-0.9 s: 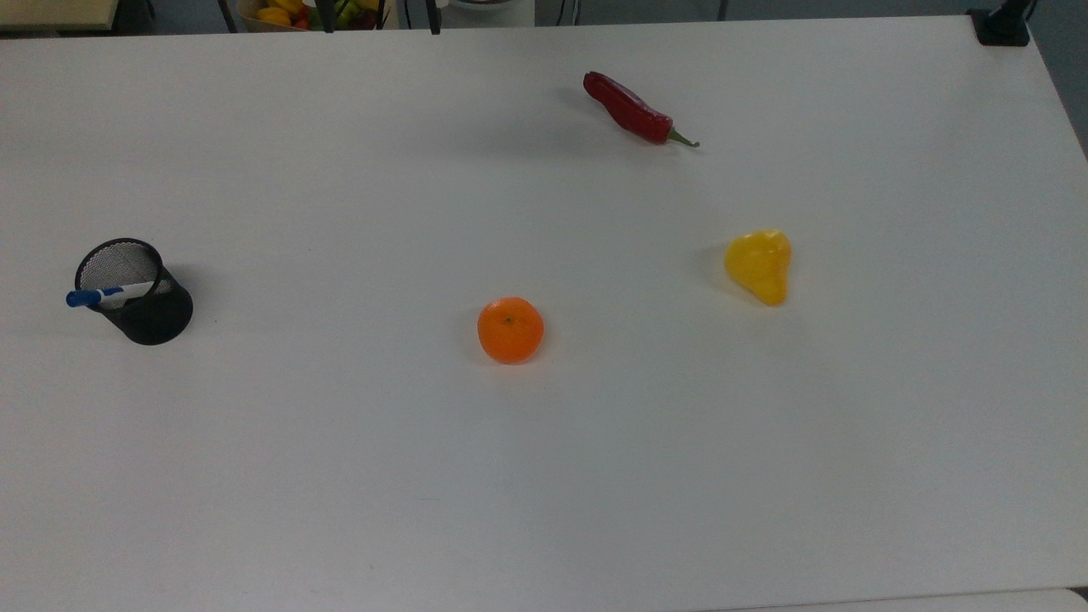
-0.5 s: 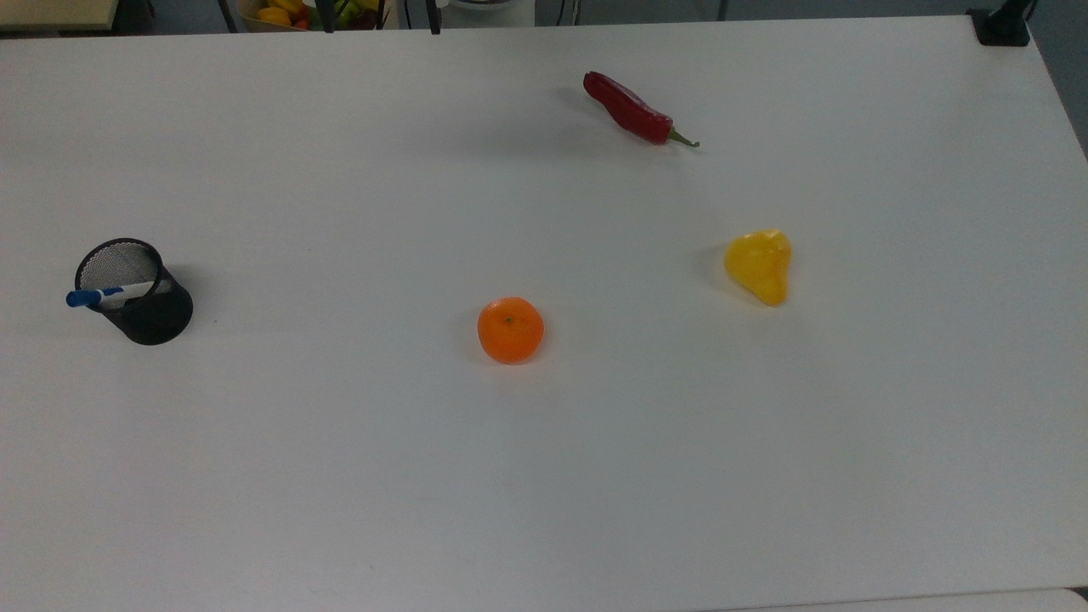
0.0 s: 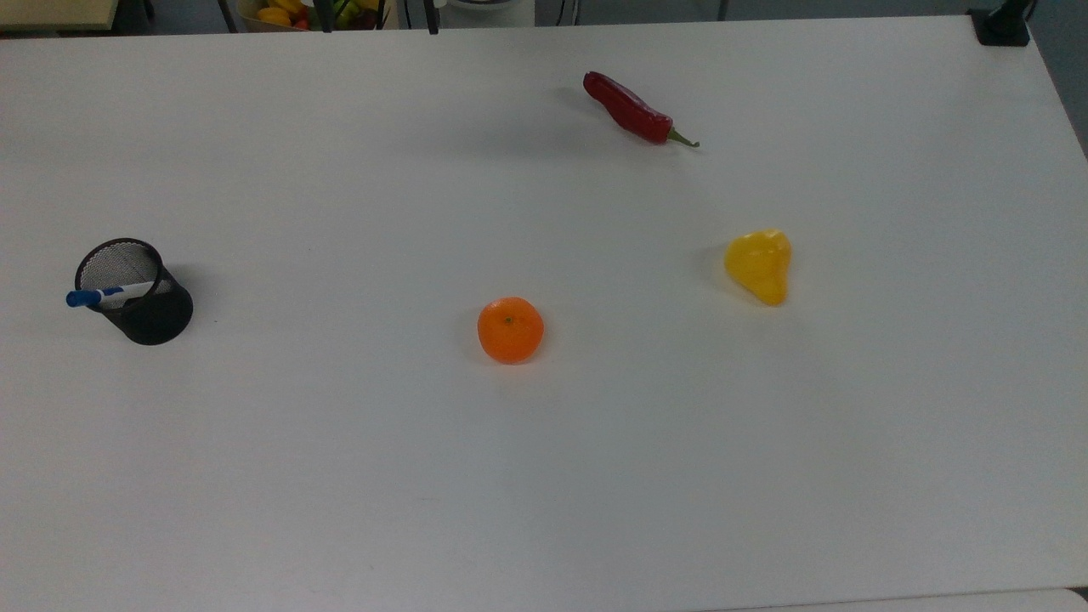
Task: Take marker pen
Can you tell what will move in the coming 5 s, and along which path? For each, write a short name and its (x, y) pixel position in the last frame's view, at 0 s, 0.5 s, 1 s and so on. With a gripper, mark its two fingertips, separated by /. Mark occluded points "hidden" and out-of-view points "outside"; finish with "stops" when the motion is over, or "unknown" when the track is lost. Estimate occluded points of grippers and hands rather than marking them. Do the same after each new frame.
white marker with blue cap: (119, 292) (119, 292) (119, 292) (119, 292) (119, 292) (119, 292) (112, 295) (81, 281) (37, 187) (201, 89) (366, 104)
gripper: (333, 29)/(429, 30) (293, 34)/(390, 38) (175, 85)/(272, 105) (88, 152)/(171, 181) (44, 226)/(107, 258) (52, 278)/(103, 305) (71, 312)/(84, 320) (35, 299)/(49, 307) outside (151, 107)/(169, 113) (382, 120)/(399, 121)

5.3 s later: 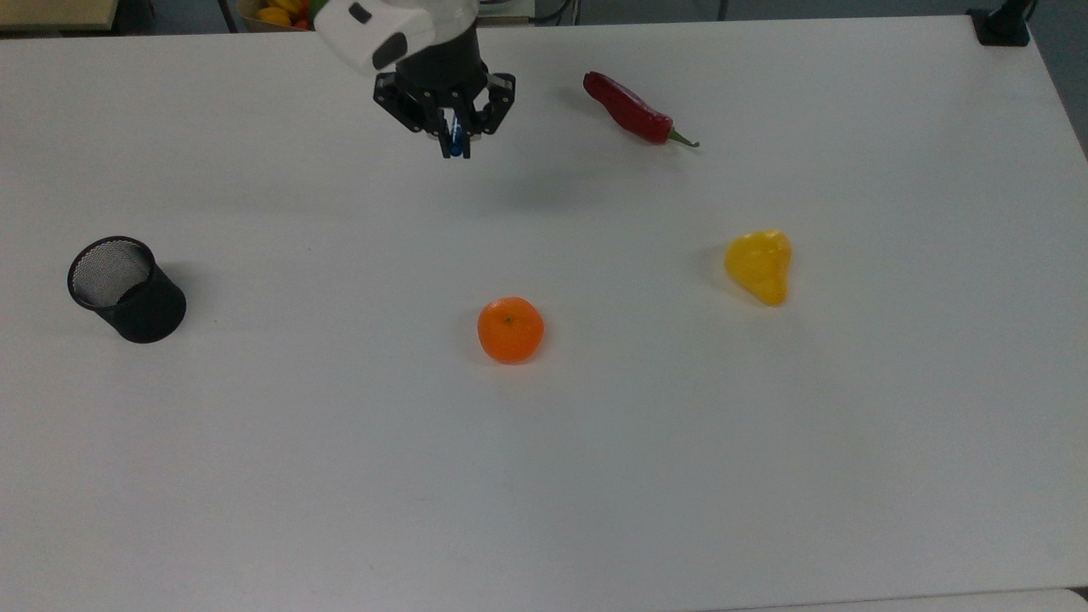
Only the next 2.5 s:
white marker with blue cap: (457, 112) (507, 170) (506, 202) (504, 219) stops
gripper: (452, 156)/(467, 156) (504, 221)/(518, 221) (503, 244)/(523, 243) (476, 237)/(548, 232) (452, 108)/(538, 102) outside

